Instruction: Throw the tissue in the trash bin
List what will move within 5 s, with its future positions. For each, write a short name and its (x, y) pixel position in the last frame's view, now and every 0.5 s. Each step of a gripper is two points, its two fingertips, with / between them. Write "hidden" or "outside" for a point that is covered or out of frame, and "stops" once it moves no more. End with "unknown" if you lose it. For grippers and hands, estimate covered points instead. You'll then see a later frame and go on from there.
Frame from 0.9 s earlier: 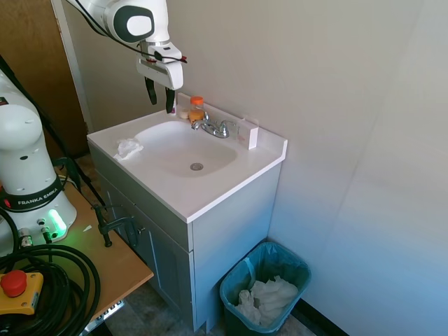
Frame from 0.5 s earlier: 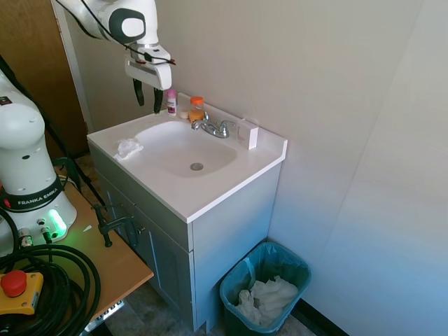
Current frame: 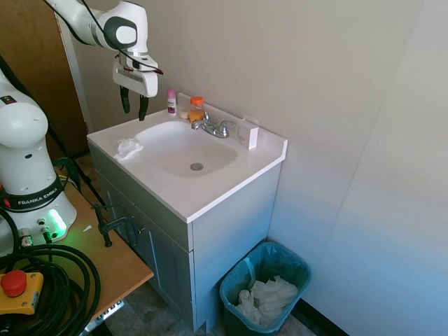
crumpled white tissue: (128, 148) (128, 148) (128, 149) (128, 149) (127, 149) (126, 145) (132, 130) (167, 103) (243, 119) (283, 170) (278, 226)
robot gripper: (127, 113)/(141, 120) (120, 130)/(134, 137) (122, 135)/(133, 142) (124, 139)/(132, 146) (126, 142)/(131, 149) (128, 144)/(130, 146) (135, 130)/(137, 131) (169, 103)/(170, 104) (240, 119)/(240, 121) (278, 169)/(278, 171) (285, 194)/(285, 199)

